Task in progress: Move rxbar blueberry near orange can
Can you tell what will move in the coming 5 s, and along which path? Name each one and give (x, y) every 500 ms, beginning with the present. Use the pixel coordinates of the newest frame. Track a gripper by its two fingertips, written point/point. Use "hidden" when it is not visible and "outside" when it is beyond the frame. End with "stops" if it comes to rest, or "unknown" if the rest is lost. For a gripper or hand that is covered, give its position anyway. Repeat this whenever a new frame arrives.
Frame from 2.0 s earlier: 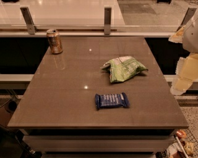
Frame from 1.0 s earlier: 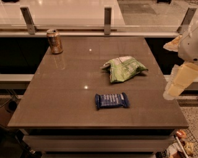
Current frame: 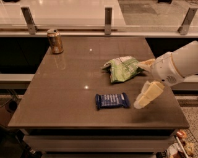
green potato chip bag: (124, 69) (124, 69) (124, 69) (124, 69) (124, 69) (124, 69) (124, 69) (123, 69) (123, 69) (119, 74) (116, 78)
robot gripper: (138, 64)/(136, 107) (128, 69)/(128, 110) (126, 74)/(126, 115) (123, 76)/(125, 119) (121, 78)/(125, 121) (117, 77)/(122, 119) (116, 77)/(122, 119) (116, 79)/(121, 121) (115, 80)/(121, 121) (114, 87)/(117, 114) (112, 93)/(113, 107)

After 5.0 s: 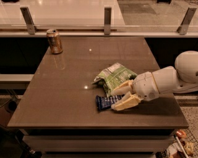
blue rxbar blueberry bar: (113, 102) (114, 100) (115, 98) (116, 93) (117, 83) (115, 75) (114, 68) (117, 58) (121, 49) (122, 44) (123, 39)
green potato chip bag: (116, 78) (116, 78) (116, 78) (117, 77) (118, 74) (118, 70) (117, 66) (117, 63) (117, 61) (118, 57) (119, 54)
robot gripper: (112, 93)/(113, 107) (113, 91)/(114, 105) (114, 89)/(115, 103) (115, 84)/(116, 98) (115, 74)/(118, 88) (115, 66)/(117, 80) (114, 58)/(116, 72) (117, 49)/(120, 62) (121, 39)/(123, 53) (122, 35)/(125, 48) (124, 30)/(126, 43)

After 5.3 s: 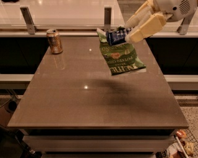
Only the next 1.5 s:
robot gripper: (125, 26)/(127, 39) (124, 25)/(125, 38) (122, 24)/(124, 36) (121, 23)/(123, 35)

